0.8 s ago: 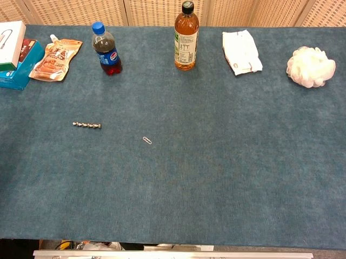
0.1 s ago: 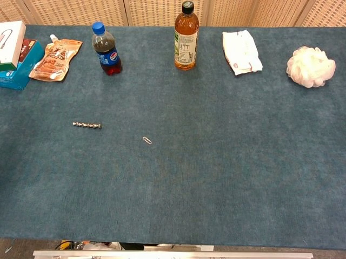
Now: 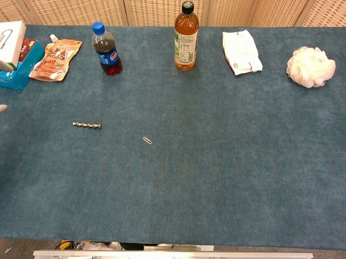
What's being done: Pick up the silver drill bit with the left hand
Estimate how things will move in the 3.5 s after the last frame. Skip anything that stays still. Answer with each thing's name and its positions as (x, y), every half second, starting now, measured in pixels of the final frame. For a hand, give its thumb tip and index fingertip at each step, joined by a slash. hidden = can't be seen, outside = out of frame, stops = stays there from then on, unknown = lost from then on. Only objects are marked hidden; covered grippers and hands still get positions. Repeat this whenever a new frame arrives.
left robot hand: (6, 107)/(14, 69) (48, 117)/(56, 95) (66, 127)/(70, 113) (75, 126)/(77, 116) (78, 127)/(79, 120) (79, 127)/(79, 121) (81, 127)/(80, 121) (84, 122)/(84, 115)

